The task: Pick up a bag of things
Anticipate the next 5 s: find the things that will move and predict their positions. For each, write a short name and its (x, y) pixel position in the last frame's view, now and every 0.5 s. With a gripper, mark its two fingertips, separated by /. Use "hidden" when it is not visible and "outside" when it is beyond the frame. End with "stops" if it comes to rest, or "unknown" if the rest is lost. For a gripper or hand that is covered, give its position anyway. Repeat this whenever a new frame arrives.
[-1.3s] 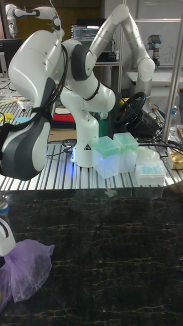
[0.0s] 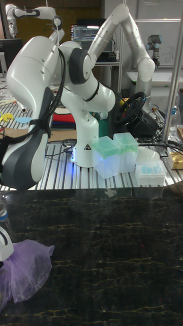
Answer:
purple plastic bag of items: (17, 275) (17, 275) (17, 275) (17, 276) (17, 276) (18, 277) (19, 277) (20, 277) (20, 275) (21, 272) (22, 267)

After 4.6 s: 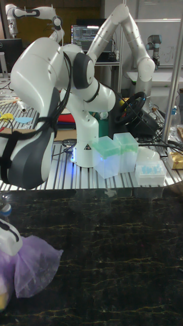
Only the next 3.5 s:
purple plastic bag of items: (21, 272) (22, 266) (21, 263) (23, 256) (25, 250) (25, 240) (22, 230) (21, 234)
robot gripper: outside outside outside outside outside (3, 218)/(1, 216) (3, 205)/(1, 204) (3, 209)/(1, 208)

